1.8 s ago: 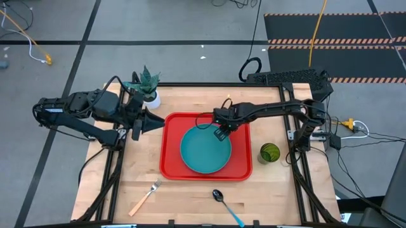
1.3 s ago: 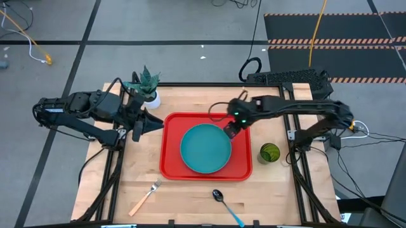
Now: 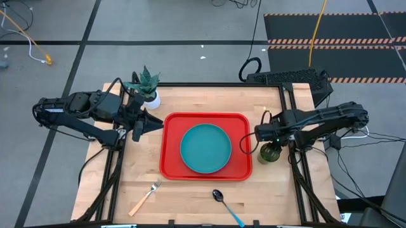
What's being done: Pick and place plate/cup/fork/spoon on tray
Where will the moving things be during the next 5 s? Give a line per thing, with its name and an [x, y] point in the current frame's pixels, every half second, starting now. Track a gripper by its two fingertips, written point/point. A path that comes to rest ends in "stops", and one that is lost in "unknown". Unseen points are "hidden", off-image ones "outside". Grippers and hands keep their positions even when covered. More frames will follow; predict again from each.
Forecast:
green translucent cup: [269, 153] [269, 153] [269, 153] [264, 152] [233, 141] [196, 131] [192, 138] [187, 139] [186, 141] stops
robot's left gripper: [163, 123]/[164, 126] [163, 123]/[164, 126] [163, 123]/[164, 126] [163, 122]/[164, 126] [164, 122]/[165, 126] [165, 123]/[165, 129] [175, 135]/[172, 141] [180, 134]/[177, 140] [180, 135]/[177, 141] [177, 137]/[173, 142] [181, 133]/[178, 139]
robot's right gripper: [275, 150]/[278, 145] [276, 150]/[280, 146] [280, 149]/[280, 148] [278, 147]/[278, 147] [238, 135]/[238, 135] [204, 125]/[204, 125] [202, 132]/[202, 132] [199, 133]/[199, 133] [197, 134]/[197, 134] [194, 134]/[194, 134] [194, 136]/[194, 136]

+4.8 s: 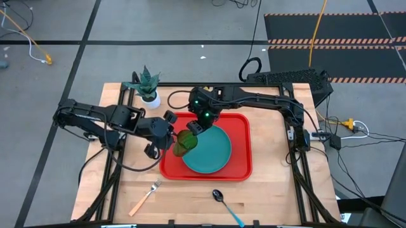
green translucent cup: [185, 143] [185, 144] [186, 145] [185, 145] [183, 142] [180, 139] [176, 136] [174, 136] [173, 133] [171, 127] [171, 122]
robot's left gripper: [178, 136]/[175, 141] [178, 138]/[174, 143] [179, 140]/[175, 145] [180, 141]/[176, 146] [179, 141]/[175, 147] [177, 142]/[174, 147] [171, 139]/[168, 145] [168, 139]/[164, 144] [166, 140]/[166, 141] [165, 134]/[165, 135] [168, 130]/[168, 131]
robot's right gripper: [194, 135]/[194, 135] [192, 136]/[192, 136] [194, 137]/[194, 137] [193, 137]/[193, 137] [192, 134]/[192, 134] [190, 132]/[190, 132] [183, 127]/[183, 127] [178, 128]/[178, 128] [178, 128]/[178, 128] [179, 116]/[179, 116] [200, 95]/[200, 95]

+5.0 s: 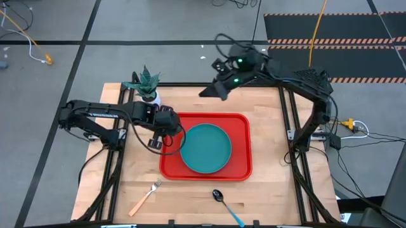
robot's left gripper: [168, 130]/[168, 131] [169, 129]/[169, 129] [171, 128]/[171, 129] [171, 130]/[170, 132] [172, 127]/[171, 130] [170, 124]/[169, 127] [166, 118]/[165, 122] [171, 115]/[172, 119] [177, 107]/[175, 111] [180, 135]/[180, 138] [163, 142]/[164, 145]
robot's right gripper: [200, 95]/[200, 95] [207, 99]/[207, 99] [196, 121]/[196, 121] [199, 129]/[199, 128] [204, 123]/[204, 122] [204, 127]/[204, 127] [205, 129]/[205, 128] [204, 132]/[204, 131] [237, 83]/[236, 83] [220, 131]/[220, 131] [235, 186]/[236, 186]

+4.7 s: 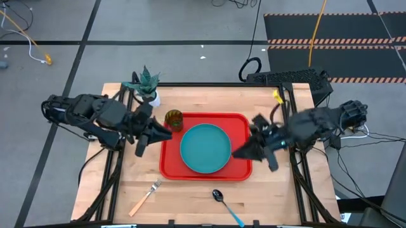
spoon with blue handle: [227, 207] [227, 207] [227, 207] [227, 207] [229, 206] [233, 203] hidden [247, 164] [241, 153] [243, 151] [242, 147]
robot's left gripper: [173, 134]/[173, 138] [159, 147]/[159, 150] [158, 148]/[159, 151] [156, 142]/[157, 145] [156, 141]/[157, 144] [156, 141]/[157, 144] [156, 141]/[157, 144] [158, 137]/[159, 140] stops
robot's right gripper: [232, 152]/[231, 151] [236, 206]/[238, 203] [232, 213]/[239, 204] [232, 213]/[239, 205] [228, 209]/[235, 203] [234, 203]/[234, 203] [243, 197]/[243, 197] [244, 161]/[244, 161] [240, 153]/[240, 153] [243, 153]/[243, 153] [242, 147]/[242, 147]

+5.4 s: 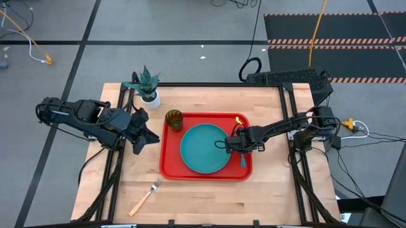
robot's right gripper: [242, 149]/[242, 149] [241, 149]/[243, 149] [235, 147]/[239, 147] [241, 144]/[245, 143] [239, 147]/[242, 147] [239, 149]/[242, 149] [241, 150]/[244, 150] [239, 149]/[242, 148] [225, 143]/[229, 142] [221, 141]/[224, 140] [231, 137]/[233, 137]

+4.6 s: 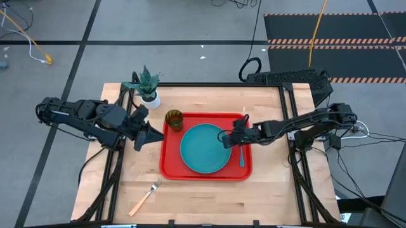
robot's left gripper: [165, 137]/[165, 139] [166, 135]/[166, 137] [165, 135]/[166, 137] [165, 135]/[166, 137] [165, 135]/[166, 137] [165, 136]/[165, 138] [139, 160]/[140, 163] [140, 177]/[142, 180] [144, 190]/[149, 196] [145, 190]/[152, 198] [147, 191]/[149, 193]
robot's right gripper: [225, 140]/[228, 139] [233, 137]/[234, 136] [232, 140]/[232, 140] [228, 142]/[228, 142] [229, 147]/[229, 147] [229, 148]/[229, 148] [233, 158]/[233, 158] [237, 145]/[237, 145] [239, 150]/[239, 150] [244, 149]/[244, 149] [248, 147]/[248, 147]

